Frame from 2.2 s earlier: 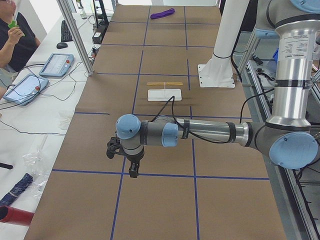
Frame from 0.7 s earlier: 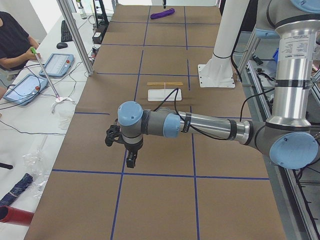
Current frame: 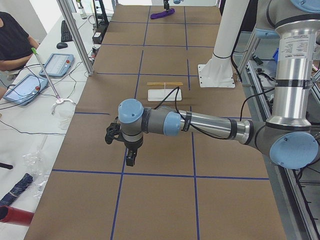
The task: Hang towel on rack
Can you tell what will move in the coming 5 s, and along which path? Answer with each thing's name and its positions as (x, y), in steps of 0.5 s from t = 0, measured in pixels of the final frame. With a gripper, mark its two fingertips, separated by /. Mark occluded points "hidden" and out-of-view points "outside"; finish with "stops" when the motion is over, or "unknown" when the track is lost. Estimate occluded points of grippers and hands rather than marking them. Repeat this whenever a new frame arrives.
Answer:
purple towel: (162, 14) (162, 14) (162, 14) (162, 14) (155, 11) (148, 8) (142, 11) (135, 18) (137, 27) (144, 36) (150, 45)
robot's left gripper: (132, 163)/(138, 146) (132, 163)/(137, 146) (132, 163)/(138, 146) (133, 164)/(138, 146) (133, 162)/(138, 145) (125, 155)/(132, 138) (117, 142)/(126, 127) (117, 113)/(123, 99) (129, 81)/(130, 68) (138, 66)/(136, 52) (143, 56)/(140, 44)
robot's right gripper: (168, 14)/(166, 10) (167, 15)/(165, 11) (167, 16)/(165, 13) (164, 15)/(164, 15) (159, 11)/(159, 11) (149, 1)/(149, 1) (139, 2)/(139, 2) (132, 13)/(132, 13) (138, 26)/(138, 26) (147, 38)/(147, 38) (150, 40)/(150, 40)

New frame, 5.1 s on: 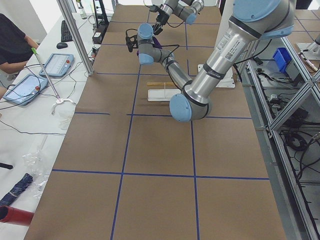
purple towel: (151, 46) (152, 45) (152, 44) (153, 44) (151, 53) (152, 57) (154, 59) (156, 62) (158, 74) (158, 83) (158, 88)
robot's left gripper: (143, 55)/(140, 43) (143, 55)/(139, 42) (145, 54)/(141, 43) (143, 49)/(143, 47) (143, 46)/(143, 46) (145, 41)/(145, 40) (147, 40)/(146, 40) (153, 44)/(153, 44) (156, 62)/(155, 62) (157, 85)/(157, 84) (162, 95)/(162, 95)
robot's right gripper: (151, 40)/(151, 40) (152, 39)/(152, 38) (152, 38)/(152, 38) (152, 39)/(152, 38) (156, 39)/(154, 38) (163, 31)/(159, 29) (159, 20)/(157, 17) (160, 15)/(158, 10) (160, 11)/(158, 6) stops

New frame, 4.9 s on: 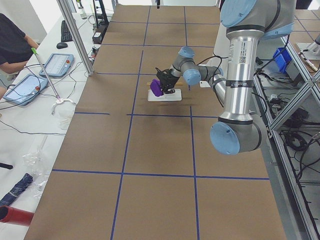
robot's left gripper: (161, 95)/(161, 95) (165, 97)/(162, 93) (159, 104)/(157, 94) (136, 127)/(140, 116) (125, 156)/(133, 142) (128, 162)/(135, 146) (130, 168)/(136, 152) (132, 173)/(137, 156) stops
robot's right gripper: (159, 9)/(157, 4) (160, 10)/(158, 4) (162, 10)/(160, 4) (163, 7)/(162, 3) (163, 4)/(163, 0) (164, 3)/(164, 0) (165, 3)/(165, 0) (165, 2)/outside stops

